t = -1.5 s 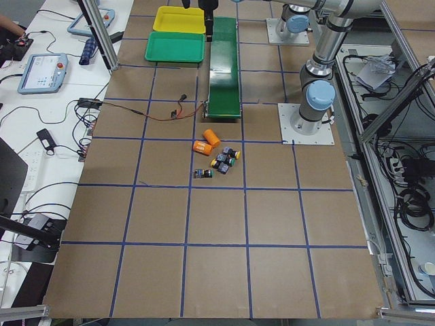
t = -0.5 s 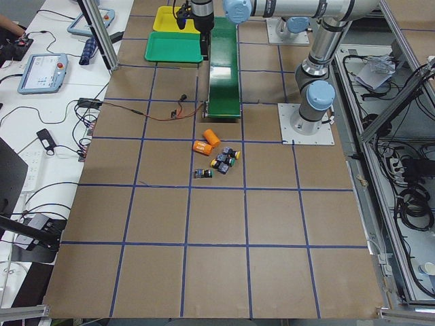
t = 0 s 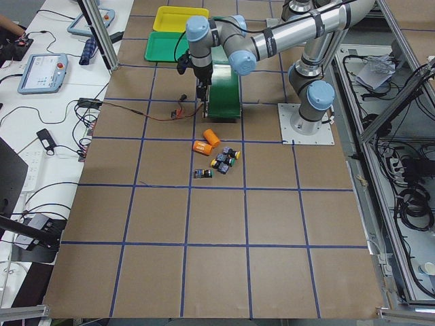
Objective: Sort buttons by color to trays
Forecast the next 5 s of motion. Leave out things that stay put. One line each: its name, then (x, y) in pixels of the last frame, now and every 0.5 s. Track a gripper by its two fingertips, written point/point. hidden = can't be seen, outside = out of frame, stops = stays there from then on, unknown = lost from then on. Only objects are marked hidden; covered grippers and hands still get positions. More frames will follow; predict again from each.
plain orange cylinder: (211, 138) (211, 138) (211, 138) (211, 138) (212, 137) (214, 133) (216, 129) (220, 116) (226, 98) (230, 85) hidden
robot's left gripper: (204, 101)/(210, 86) (204, 124)/(213, 111) (202, 136)/(213, 123) (206, 138)/(218, 127) (208, 140)/(218, 130) (209, 141)/(217, 132) (210, 135)/(216, 128) (216, 110)/(224, 105) (221, 92)/(230, 88) (226, 87)/(234, 84) (224, 88)/(238, 83)

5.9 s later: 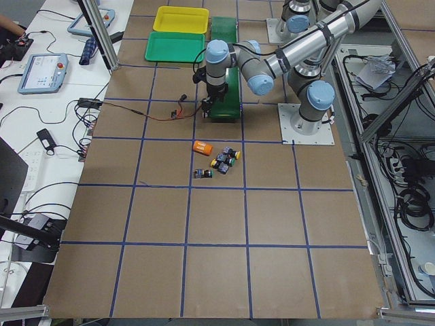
plain orange cylinder: hidden hidden (226, 77) (224, 75) (223, 73) hidden hidden hidden hidden hidden (223, 60)
orange cylinder with white print: (202, 147) (202, 147) (202, 147) (203, 145) (204, 140) (212, 118) (219, 95) hidden hidden hidden (226, 81)
robot's left gripper: (209, 114)/(220, 102) (196, 131)/(206, 118) (197, 149)/(206, 136) (199, 153)/(205, 143) (200, 144)/(206, 137) (206, 110)/(214, 106) (215, 91)/(224, 89) (219, 88)/(230, 86) (213, 90)/(229, 86) (213, 118)/(226, 109) (230, 147)/(238, 132)

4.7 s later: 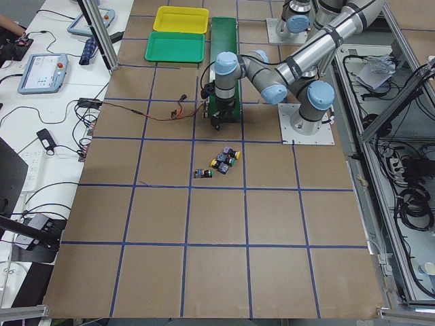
yellow push button: (231, 153) (231, 153) (231, 152) (232, 151) (232, 150) (230, 132) (228, 111) (226, 90) (227, 87) stops
robot's left gripper: (217, 129)/(229, 117) (235, 150)/(241, 136) (234, 155)/(239, 141) (230, 157)/(235, 143) (231, 155)/(233, 147) (221, 149)/(224, 143) (212, 118)/(217, 113) (221, 94)/(228, 90) (224, 91)/(233, 87) (218, 95)/(232, 87) (218, 121)/(228, 108)
robot's right gripper: outside outside outside (213, 1)/outside (212, 1)/outside (214, 1)/outside (219, 2)/outside (226, 10)/(212, 9) (227, 21)/(212, 20) (228, 28)/(213, 27) (227, 31)/(212, 31)

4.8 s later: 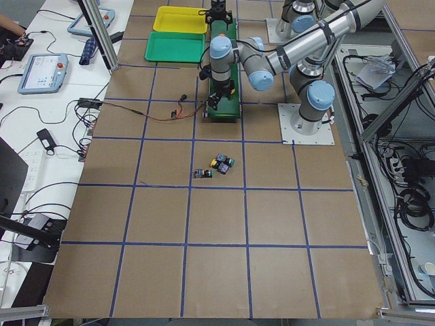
plain orange cylinder: hidden hidden (223, 37) (223, 35) (223, 34) (223, 32) (223, 31) (223, 29) (223, 28) stops
orange cylinder with white print: hidden hidden (224, 56) (224, 54) (224, 52) (224, 50) (224, 48) (224, 45) hidden hidden (224, 39)
yellow push button: (228, 86) (228, 83) (228, 81) (228, 79) (228, 77) (228, 75) (228, 72) hidden hidden hidden hidden
green push button: (203, 174) (203, 174) (203, 174) (203, 174) (203, 174) (202, 164) (200, 153) (204, 117) (218, 94) (223, 89) (225, 88)
robot's left gripper: (216, 109)/(228, 98) (216, 139)/(224, 124) (201, 159)/(207, 143) (200, 174)/(204, 157) (200, 180)/(203, 165) (200, 176)/(202, 170) (196, 155)/(199, 150) (200, 116)/(205, 112) (215, 94)/(220, 92) (222, 88)/(230, 86) (213, 97)/(227, 89)

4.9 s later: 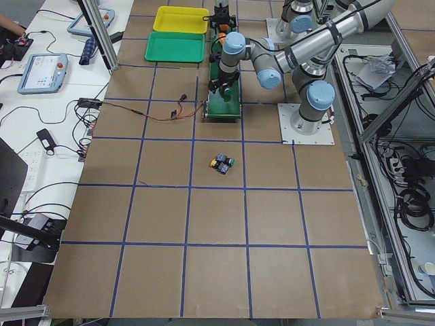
plain orange cylinder: (223, 26) hidden hidden hidden hidden hidden hidden (213, 12) stops
orange cylinder with white print: (224, 39) (224, 38) (224, 36) (224, 34) (224, 32) (224, 31) (223, 29) (222, 28) (222, 27) stops
yellow push button: hidden hidden hidden (228, 57) (228, 55) (228, 53) (228, 51) (228, 49) (228, 47) (228, 45) (228, 43)
green push button: (225, 88) (225, 86) (225, 83) (225, 80) (225, 78) (225, 75) (225, 73) (225, 71) hidden hidden hidden
green push button: (225, 160) (225, 160) (225, 160) (225, 160) (226, 159) (226, 158) (223, 156) (220, 154) (213, 135) (208, 108) (216, 99)
robot's left gripper: (214, 94)/(229, 87) (210, 122)/(221, 110) (213, 149)/(221, 134) (221, 161)/(227, 145) (225, 164)/(229, 148) (228, 162)/(231, 146) (229, 160)/(231, 145) (225, 158)/(226, 152) (211, 143)/(214, 138) (207, 103)/(212, 100) (221, 85)/(227, 84)

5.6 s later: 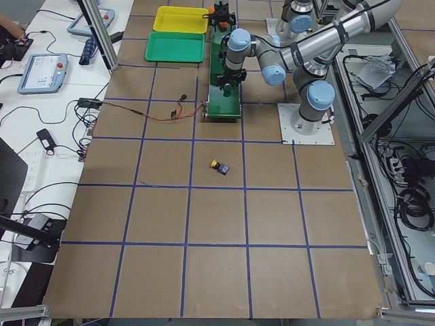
orange cylinder with white print: (223, 22) hidden hidden hidden hidden hidden hidden hidden (229, 12) hidden hidden
yellow push button: (228, 40) (227, 39) (227, 37) (226, 34) (225, 31) (224, 27) (215, 26) (204, 25) (196, 24) hidden hidden
green push button: (225, 61) (225, 59) (225, 57) (225, 55) (225, 53) (225, 51) hidden hidden hidden hidden hidden
green push button: (227, 89) (227, 84) (227, 79) (227, 76) (227, 74) (227, 71) hidden hidden hidden hidden hidden
yellow push button: (220, 166) (220, 166) (220, 166) (219, 163) (218, 159) (217, 156) (219, 132) (223, 103) (225, 83) stops
robot's left gripper: (221, 90)/(235, 87) (216, 124)/(229, 114) (216, 155)/(226, 141) (216, 169)/(225, 155) (220, 170)/(225, 162) (218, 164)/(223, 158) (208, 123)/(214, 118) (212, 88)/(220, 85) (225, 86)/(233, 84) (217, 87)/(233, 80) (204, 81)/(220, 74)
robot's right gripper: (231, 32)/(217, 32) (232, 32)/(217, 33) (232, 33)/(218, 33) (232, 33)/(218, 34) (231, 35)/(223, 36) (229, 30)/(222, 31) (213, 15)/(206, 15) (202, 18)/(194, 16) (210, 20)/(197, 19) (226, 27)/(212, 27) (230, 29)/(215, 31)

